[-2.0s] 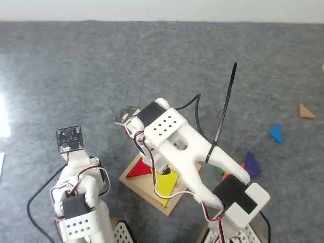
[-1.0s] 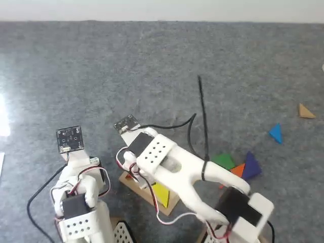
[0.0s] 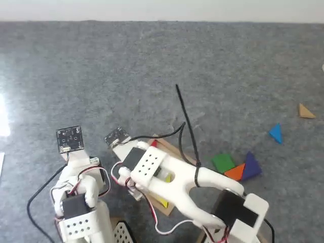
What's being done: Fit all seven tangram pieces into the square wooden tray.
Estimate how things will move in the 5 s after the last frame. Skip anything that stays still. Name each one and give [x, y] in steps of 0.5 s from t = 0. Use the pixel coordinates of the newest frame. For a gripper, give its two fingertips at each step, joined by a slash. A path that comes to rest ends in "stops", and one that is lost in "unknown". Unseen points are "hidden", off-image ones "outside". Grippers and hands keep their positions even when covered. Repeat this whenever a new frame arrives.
square wooden tray: [161, 174] [161, 174] [161, 174] [160, 174] [159, 177] [159, 177] [159, 177] [159, 165] [158, 152] [158, 148] [158, 158]
large yellow triangle: [158, 183] [158, 183] [158, 183] [155, 184] [151, 190] [151, 190] [151, 190] [148, 173] [144, 153] [142, 146] [142, 157]
large red triangle: [146, 164] [146, 164] [146, 164] [146, 165] [145, 168] [145, 168] [145, 167] [150, 154] [156, 138] [160, 132] [158, 141]
right gripper: [145, 188]/[149, 183] [161, 163]/[166, 159] [166, 162]/[171, 158] [163, 172]/[168, 168] [164, 170]/[169, 166] [167, 157]/[172, 153] [167, 156]/[173, 150] [172, 150]/[181, 143] [177, 143]/[186, 140] [181, 142]/[189, 141] [180, 149]/[188, 146]

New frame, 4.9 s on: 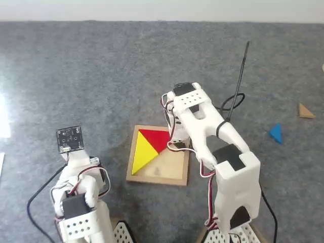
square wooden tray: [159, 155] [155, 165] [153, 170] stops
large yellow triangle: [143, 153] [138, 166] [137, 173] [137, 174] [137, 174] [136, 173] stops
large red triangle: [160, 138] [153, 148] [150, 153] stops
right gripper: [181, 148]/[189, 145] [176, 154]/[183, 150] [173, 157]/[181, 152] [172, 154]/[182, 148] [166, 159]/[177, 151] [165, 164]/[175, 155] [165, 169]/[176, 159] [226, 142]/[238, 139] [261, 146]/[274, 145] [250, 161]/[264, 157] [248, 167]/[262, 160]

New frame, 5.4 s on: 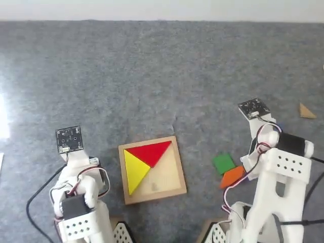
right gripper: [248, 171]/[262, 164] [249, 171]/[262, 164] [243, 168]/[255, 158] [253, 170]/[265, 160] [253, 171]/[266, 162] [244, 170]/[257, 164] [236, 173]/[250, 172] [238, 165]/[251, 167] [255, 156]/[268, 159] [261, 152]/[273, 149] [244, 173]/[253, 163]

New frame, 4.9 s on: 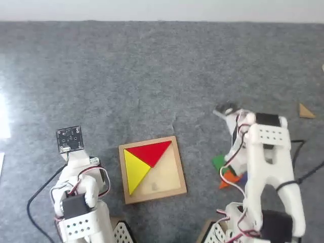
orange parallelogram: [232, 176] [232, 176] [232, 176] [232, 176] [232, 176] [232, 176] [232, 176] [229, 176] [226, 174] [187, 165] [169, 170]
green square: [223, 163] [223, 163] [223, 162] [222, 159] [219, 143] [219, 143] [219, 143] [219, 143] [219, 143] hidden [219, 143]
right gripper: [245, 173]/[254, 162] [239, 175]/[249, 164] [233, 177]/[243, 166] [229, 174]/[239, 163] [229, 160]/[239, 150] [238, 188]/[243, 173] [234, 185]/[234, 170] [234, 180]/[232, 167] [229, 180]/[229, 166] [190, 171]/[190, 158] [173, 175]/[169, 162]

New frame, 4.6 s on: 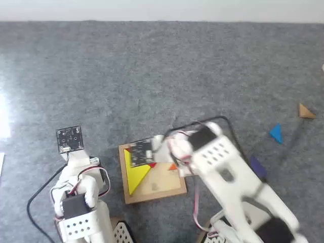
square wooden tray: [151, 170] [151, 170] [151, 170] [151, 170] [151, 170] [153, 167] [153, 165] [153, 165] [153, 163] stops
large red triangle: [149, 152] [149, 152] [149, 152] [149, 152] [149, 152] [148, 150] [148, 149] [148, 149] [147, 147] stops
orange parallelogram: [182, 164] [167, 171] [164, 167] [163, 166] [160, 168] [162, 163] hidden hidden hidden hidden [166, 146]
right gripper: [185, 170]/[184, 156] [172, 176]/[167, 163] [170, 171]/[165, 156] [173, 172]/[171, 156] [171, 170]/[172, 157] [169, 166]/[171, 157] [165, 171]/[167, 163] [165, 170]/[168, 163] [168, 162]/[172, 155] [165, 169]/[169, 162] [165, 172]/[169, 165]

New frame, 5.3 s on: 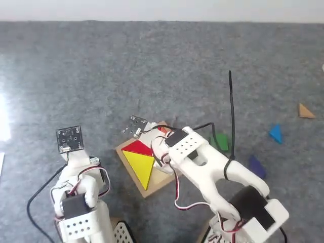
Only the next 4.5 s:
right gripper: [169, 166]/[173, 159] [209, 160]/[213, 154] [241, 160]/[247, 155] [256, 161]/[263, 158] [259, 156]/[269, 152] [263, 153]/[274, 148] [261, 161]/[272, 158] [258, 170]/[271, 168] [257, 170]/[269, 169] [251, 170]/[264, 171]

